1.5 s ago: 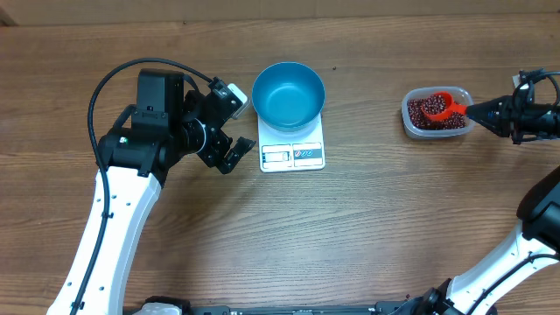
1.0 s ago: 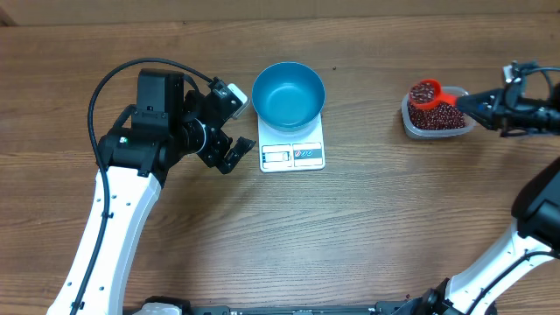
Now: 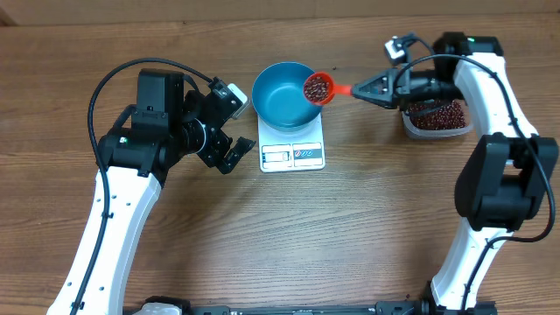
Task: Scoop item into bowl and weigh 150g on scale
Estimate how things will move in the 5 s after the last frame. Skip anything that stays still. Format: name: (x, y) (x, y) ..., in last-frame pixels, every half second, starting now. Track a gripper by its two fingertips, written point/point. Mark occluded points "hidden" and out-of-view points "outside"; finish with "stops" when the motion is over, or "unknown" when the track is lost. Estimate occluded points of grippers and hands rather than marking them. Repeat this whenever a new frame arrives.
red measuring scoop: (324, 88) (311, 90) (298, 92) hidden hidden hidden (366, 57) (478, 87) (452, 112) (433, 114) (424, 113)
robot's right gripper: (352, 93)/(352, 93) (325, 82)/(325, 82) (310, 92)/(310, 92) (307, 86)/(307, 86) (303, 88)/(303, 88) (301, 89)/(301, 89) (392, 61)/(392, 61) (484, 85)/(484, 85) (458, 109)/(458, 109) (436, 114)/(436, 114) (432, 113)/(432, 113)

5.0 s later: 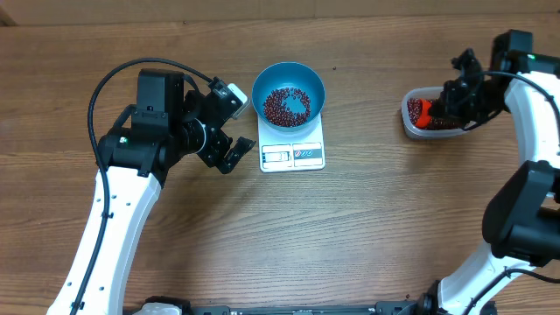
red measuring scoop: (424, 113) (424, 105) (424, 97) (398, 89) (335, 79) (301, 78) hidden hidden (362, 61) (456, 74) (456, 91)
robot's right gripper: (432, 113)/(432, 113) (467, 114)/(467, 114) (465, 108)/(465, 108) (417, 96)/(418, 96) (355, 81)/(355, 81) (312, 83)/(312, 83) (310, 82)/(311, 82) (308, 85)/(308, 85) (382, 68)/(382, 68) (468, 82)/(468, 82) (464, 102)/(465, 102)

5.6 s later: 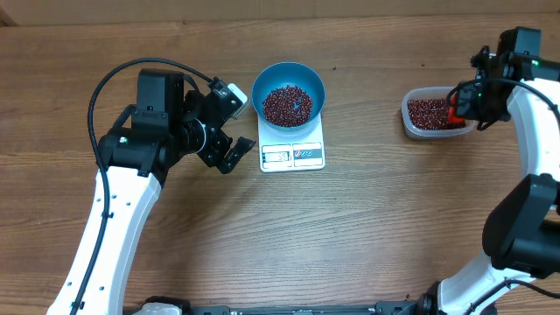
red measuring scoop: (456, 110) (449, 114) (429, 115) (430, 113) (442, 107) (440, 100) (427, 93) (375, 88) (335, 85) (306, 83) hidden
robot's right gripper: (462, 111)/(463, 111) (448, 115)/(448, 115) (432, 116)/(432, 116) (438, 113)/(438, 114) (461, 111)/(461, 111) (460, 107)/(460, 107) (452, 100)/(452, 100) (395, 94)/(395, 94) (343, 76)/(343, 76) (319, 90)/(319, 90) (307, 80)/(307, 80)

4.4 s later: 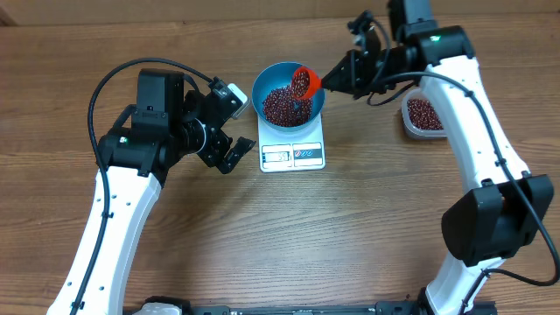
red measuring scoop: (306, 83) hidden hidden hidden (361, 60) (386, 78) (410, 96) (434, 115) (428, 113) (434, 110) (438, 106)
robot's right gripper: (324, 87)/(324, 87) (309, 85)/(309, 85) (302, 83)/(302, 82) (302, 83)/(302, 83) (377, 69)/(377, 69) (472, 80)/(472, 81) (452, 106)/(453, 106) (436, 112)/(436, 112) (435, 110)/(435, 110) (453, 111)/(453, 111) (465, 109)/(465, 110)

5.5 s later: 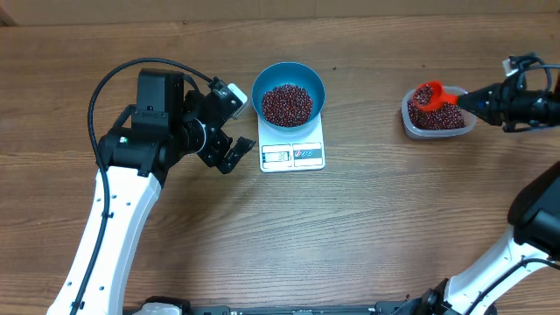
red measuring scoop: (433, 96) (377, 89) (326, 76) hidden hidden hidden (375, 60) (450, 88) (451, 105) (442, 110) (434, 114)
robot's right gripper: (455, 101)/(455, 101) (401, 91)/(401, 91) (347, 76)/(347, 76) (314, 94)/(314, 94) (312, 87)/(312, 87) (304, 91)/(305, 91) (390, 66)/(390, 66) (457, 86)/(457, 86) (456, 98)/(456, 98) (457, 108)/(457, 108) (436, 112)/(436, 112)

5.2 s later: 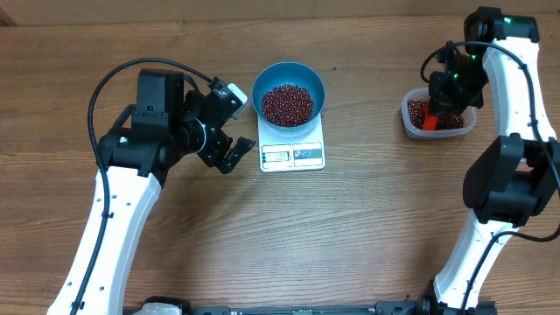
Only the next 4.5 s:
red measuring scoop: (431, 116) (428, 115) (437, 112) (444, 103) (436, 96) (412, 92) (364, 91) (320, 81) (304, 82) hidden
robot's right gripper: (430, 112)/(431, 112) (438, 110)/(438, 110) (458, 108)/(458, 108) (466, 103)/(466, 103) (461, 98)/(461, 98) (431, 93)/(431, 94) (386, 89)/(386, 89) (342, 78)/(342, 78) (315, 85)/(315, 85) (309, 82)/(309, 82)

